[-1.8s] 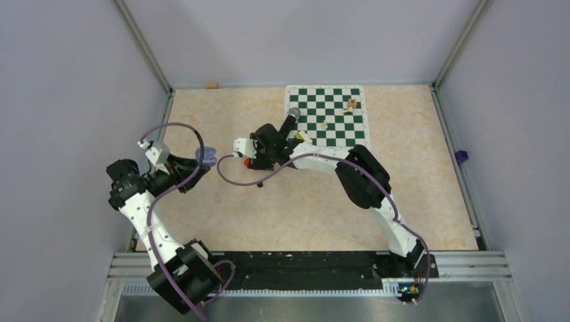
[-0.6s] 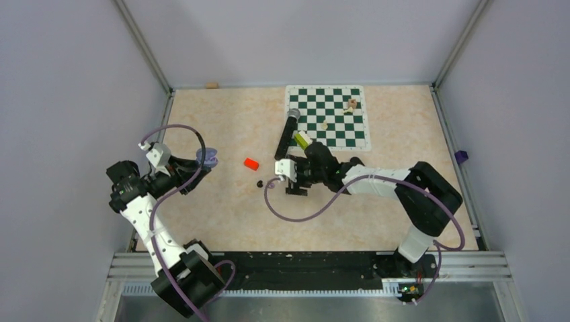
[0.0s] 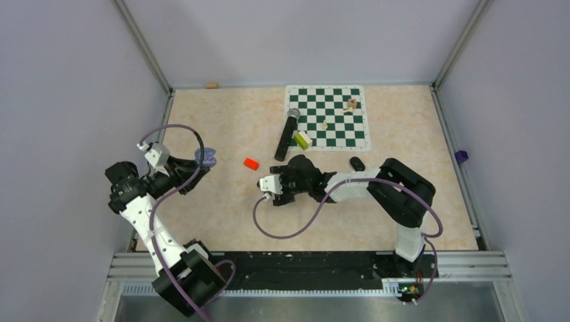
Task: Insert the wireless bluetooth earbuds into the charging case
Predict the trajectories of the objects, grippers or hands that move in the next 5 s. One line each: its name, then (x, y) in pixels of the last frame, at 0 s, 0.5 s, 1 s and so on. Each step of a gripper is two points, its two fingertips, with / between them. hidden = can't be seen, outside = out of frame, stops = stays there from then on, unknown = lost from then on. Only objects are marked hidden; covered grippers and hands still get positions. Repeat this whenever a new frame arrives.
robot's right gripper: (275, 195)/(273, 175) (269, 184)/(269, 164) (263, 187)/(262, 173) (265, 183)/(265, 175) (270, 181)/(270, 177) (296, 168)/(298, 166) (299, 158)/(305, 151) (319, 144)/(325, 137) (320, 154)/(324, 148) (309, 160)/(313, 154) (303, 166)/(306, 159)

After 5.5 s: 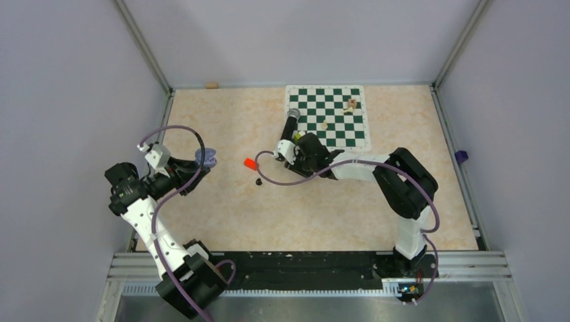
purple charging case: (207, 157) (207, 157) (207, 157) (207, 157) (207, 157) (207, 157) (207, 157) (207, 157) (227, 159) (254, 157) (282, 153)
purple earbud: hidden (297, 165) (297, 165) (297, 165) (297, 165) (296, 164) (294, 162) hidden (294, 149) (298, 151) (303, 154)
robot's left gripper: (204, 163)/(209, 168) (204, 163)/(209, 168) (204, 163)/(209, 168) (204, 163)/(209, 168) (204, 163)/(209, 168) (204, 163)/(209, 168) (204, 163)/(209, 168) (204, 163)/(209, 168) (219, 165)/(223, 171) (260, 151)/(260, 158) (294, 147)/(293, 153)
robot's right gripper: (297, 171)/(299, 165) (313, 181)/(312, 170) (306, 179)/(304, 173) (301, 175)/(299, 169) (300, 171)/(298, 167) (298, 170)/(296, 166) (295, 167)/(294, 165) (294, 165)/(294, 165) (295, 156)/(295, 155) (304, 152)/(304, 151) (310, 158)/(310, 157)

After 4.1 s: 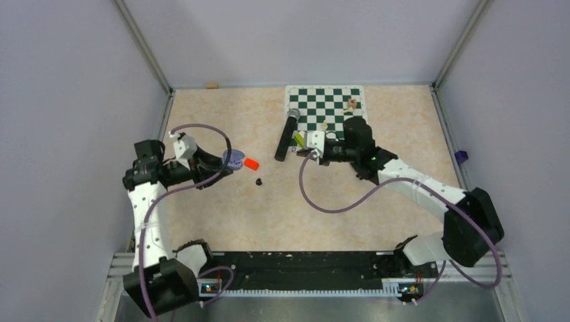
purple charging case: (233, 159) (261, 156) (289, 152) (303, 152) (304, 155) (305, 157) (305, 158) (305, 159) stops
purple earbud: (294, 149) (299, 152) (304, 155) (306, 157) (306, 157) (306, 157) (305, 157) (304, 157) stops
robot's left gripper: (230, 163)/(232, 170) (272, 152)/(272, 159) (298, 149)/(297, 155) (298, 153)/(297, 160) (302, 157)/(300, 163) (304, 159)/(302, 165) (304, 160)/(303, 167) (305, 161)/(303, 168) stops
robot's right gripper: (297, 153)/(297, 153) (307, 152)/(307, 151) (310, 160)/(310, 159) (310, 158)/(310, 157) (310, 157)/(310, 156) (310, 157)/(310, 156) (309, 158)/(309, 157) (307, 159)/(307, 158) (306, 161)/(306, 159) (304, 165)/(305, 158) (306, 164)/(307, 153)

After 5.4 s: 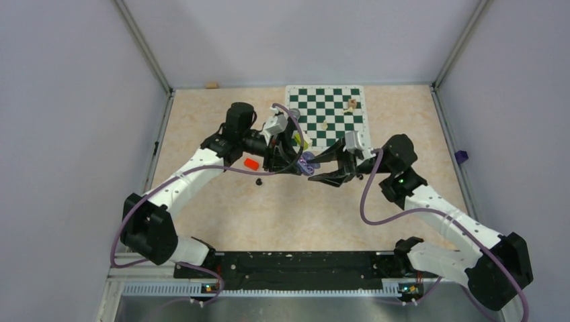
purple charging case: (307, 164) (307, 164) (308, 164) (308, 164) (306, 165) (305, 164) (297, 148) (277, 136) (279, 150) (300, 165) (308, 165)
robot's left gripper: (304, 166)/(302, 172) (304, 165)/(302, 172) (304, 165)/(302, 172) (304, 165)/(302, 172) (304, 166)/(302, 172) (304, 165)/(302, 172) (300, 151)/(301, 157) (259, 132)/(264, 136) (280, 162)/(283, 166) (301, 162)/(304, 165) (309, 166)/(313, 169)
robot's right gripper: (308, 177)/(306, 162) (304, 177)/(303, 162) (314, 178)/(311, 160) (314, 173)/(317, 147) (317, 186)/(315, 159) (328, 205)/(316, 175) (335, 134)/(357, 108) (352, 117)/(380, 100) (351, 117)/(379, 100) (357, 115)/(387, 98) (358, 116)/(387, 99)

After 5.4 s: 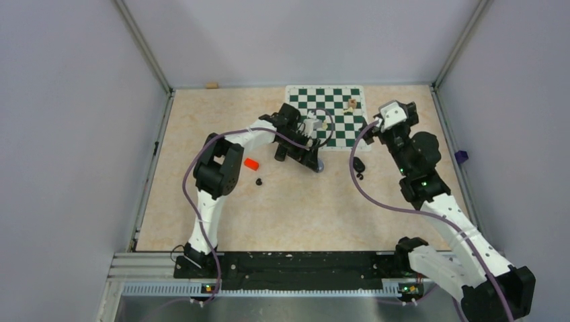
black charging case: (357, 164) (357, 164) (357, 164) (358, 164) (359, 165) (359, 165) (357, 164) (353, 164) (352, 155) (342, 153) (330, 154)
robot's left gripper: (306, 164)/(318, 170) (297, 153)/(308, 165) (262, 132)/(273, 148) (264, 140)/(274, 156) (267, 138)/(278, 155) (269, 137)/(279, 155) (269, 137)/(279, 154) (269, 137)/(280, 153) (279, 138)/(290, 152) (306, 131)/(315, 136) (326, 142)/(332, 149)
robot's right gripper: (365, 116)/(395, 101) (358, 144)/(382, 127) (360, 147)/(376, 139) (353, 157)/(365, 152) (353, 158)/(365, 153) (361, 163)/(372, 159) (359, 165)/(368, 162) (349, 166)/(354, 163) (351, 160)/(356, 156) (341, 156)/(346, 148) (331, 160)/(334, 151)

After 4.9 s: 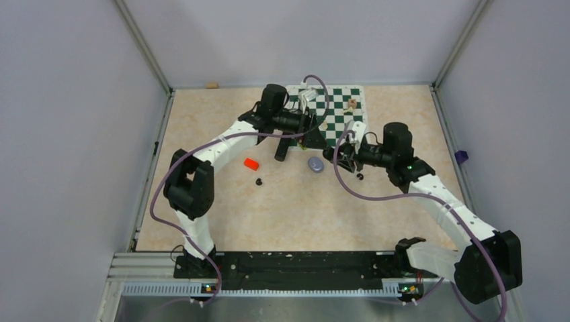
black charging case: (330, 155) (329, 153) (329, 153) (329, 156) (328, 168) (330, 176) (329, 174) (328, 173) (326, 169) (326, 164) (325, 163)
robot's left gripper: (323, 140)/(330, 146) (330, 150)/(335, 156) (331, 154)/(333, 156) (327, 154)/(328, 157) (322, 161)/(322, 165) (327, 170)/(326, 176) (326, 170)/(326, 175) (327, 168)/(326, 177) (329, 164)/(328, 176) (331, 164)/(330, 170) (331, 162)/(330, 170)
robot's right gripper: (331, 159)/(334, 150) (332, 157)/(335, 149) (332, 158)/(336, 150) (337, 154)/(345, 132) (342, 165)/(341, 149) (339, 169)/(338, 158) (333, 180)/(332, 171) (332, 179)/(331, 173) (332, 170)/(332, 165) (332, 164)/(332, 159) (334, 163)/(334, 158)

